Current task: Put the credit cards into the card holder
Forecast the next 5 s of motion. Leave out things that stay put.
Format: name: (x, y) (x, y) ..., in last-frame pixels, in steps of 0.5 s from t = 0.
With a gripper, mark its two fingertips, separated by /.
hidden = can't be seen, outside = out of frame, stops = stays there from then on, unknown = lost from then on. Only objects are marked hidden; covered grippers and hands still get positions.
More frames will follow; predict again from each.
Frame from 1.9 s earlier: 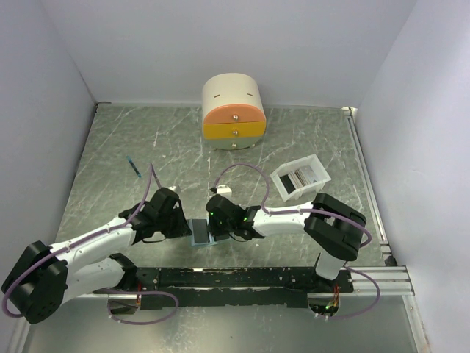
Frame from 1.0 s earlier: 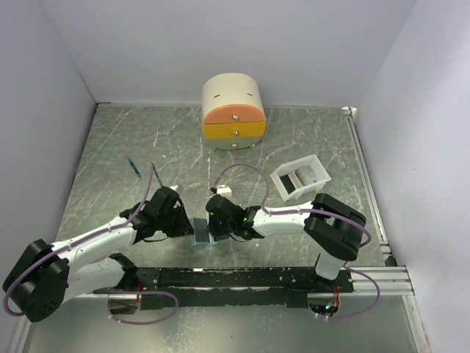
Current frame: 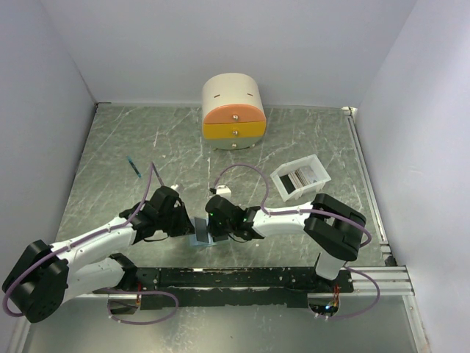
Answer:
robot's left gripper: (194, 231)/(195, 231) (194, 231)/(195, 231) (197, 230)/(198, 230) (199, 229)/(201, 229) (202, 229)/(203, 228) (205, 229)/(206, 228) (208, 230)/(210, 230) (204, 221)/(212, 220) (191, 213)/(211, 213) (185, 207)/(205, 210) (185, 207)/(205, 210)
robot's right gripper: (207, 229)/(208, 229) (206, 227)/(208, 226) (207, 224)/(209, 224) (214, 217)/(217, 217) (213, 223)/(216, 222) (214, 225)/(217, 225) (219, 220)/(223, 219) (240, 188)/(249, 187) (276, 168)/(289, 166) (296, 174)/(310, 172) (291, 178)/(306, 174)

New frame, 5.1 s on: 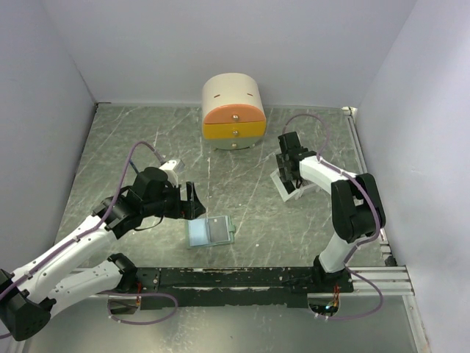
robot's right gripper: (290, 178)/(305, 175) (293, 177)/(307, 174) (299, 174)/(310, 172) (303, 173)/(314, 171) (307, 170)/(315, 169) (305, 171)/(312, 169) (305, 173)/(312, 171) (308, 172)/(314, 170) (310, 171)/(313, 170) (312, 168)/(312, 168) (300, 169)/(306, 168)

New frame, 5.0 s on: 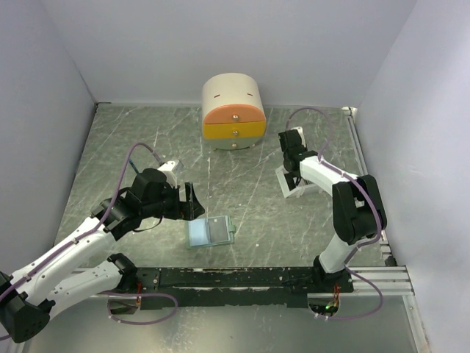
robot's right gripper: (300, 169)/(306, 168) (292, 174)/(302, 172) (295, 175)/(303, 173) (298, 175)/(305, 173) (302, 173)/(305, 172) (304, 169)/(306, 169) (304, 168)/(306, 168) (304, 167)/(305, 167) (300, 168)/(302, 168) (294, 170)/(295, 170) (291, 171)/(295, 170)

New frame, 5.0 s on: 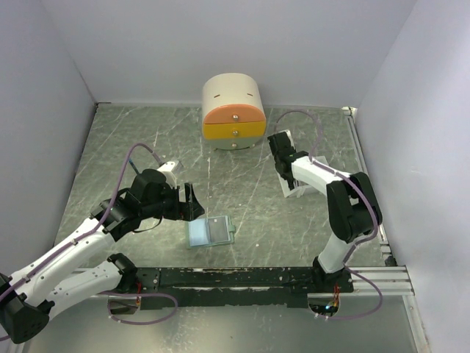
silver credit card: hidden hidden hidden hidden hidden hidden hidden hidden (247, 178) (227, 193) (219, 198)
robot's left gripper: (184, 208)/(204, 211) (184, 208)/(204, 211) (184, 208)/(204, 211) (184, 208)/(204, 211) (184, 208)/(204, 211) (184, 208)/(204, 210) (189, 217)/(207, 218) (208, 210)/(221, 209) (217, 209)/(227, 205) (219, 204)/(225, 201) (220, 205)/(220, 205)
robot's right gripper: (291, 172)/(296, 171) (293, 176)/(296, 175) (292, 175)/(296, 173) (293, 173)/(296, 172) (297, 168)/(297, 168) (297, 161)/(298, 161) (296, 159)/(297, 159) (283, 154)/(284, 154) (247, 171)/(247, 171) (232, 183)/(232, 183) (226, 187)/(226, 187)

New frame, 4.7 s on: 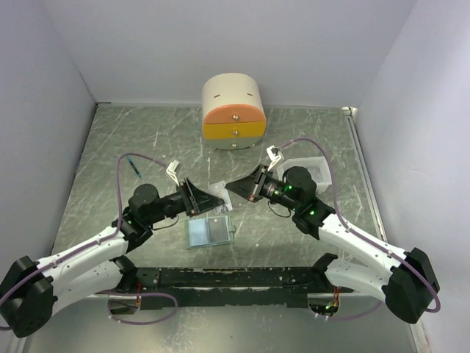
silver credit card: (220, 197) (218, 199) (216, 205) (214, 210) (212, 210) (208, 213) (205, 222) (203, 227) (203, 231) (204, 234) (205, 234)
robot's left gripper: (220, 204)/(223, 201) (219, 207)/(219, 207) (218, 215)/(218, 215) (207, 217)/(209, 216) (205, 214)/(206, 214) (202, 215)/(202, 215) (199, 224)/(199, 224) (196, 224)/(196, 224) (197, 231)/(197, 231) (198, 234)/(198, 234) (199, 235)/(199, 235)
robot's right gripper: (226, 185)/(227, 185) (224, 191)/(227, 190) (219, 198)/(220, 198) (217, 200)/(217, 200) (214, 200)/(215, 200) (217, 204)/(222, 204) (223, 207)/(230, 207) (220, 221)/(222, 221) (223, 222)/(225, 222) stops

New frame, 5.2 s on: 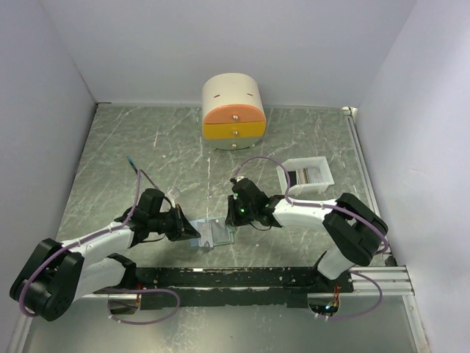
robot's right gripper: (226, 223)/(228, 222) (217, 218)/(220, 217) (221, 222)/(224, 221) (223, 219)/(227, 218) (225, 220)/(232, 219) (227, 228)/(235, 227) (225, 228)/(233, 227) (224, 228)/(232, 227) (224, 230)/(231, 229) (222, 231)/(230, 230) (226, 231)/(234, 229)

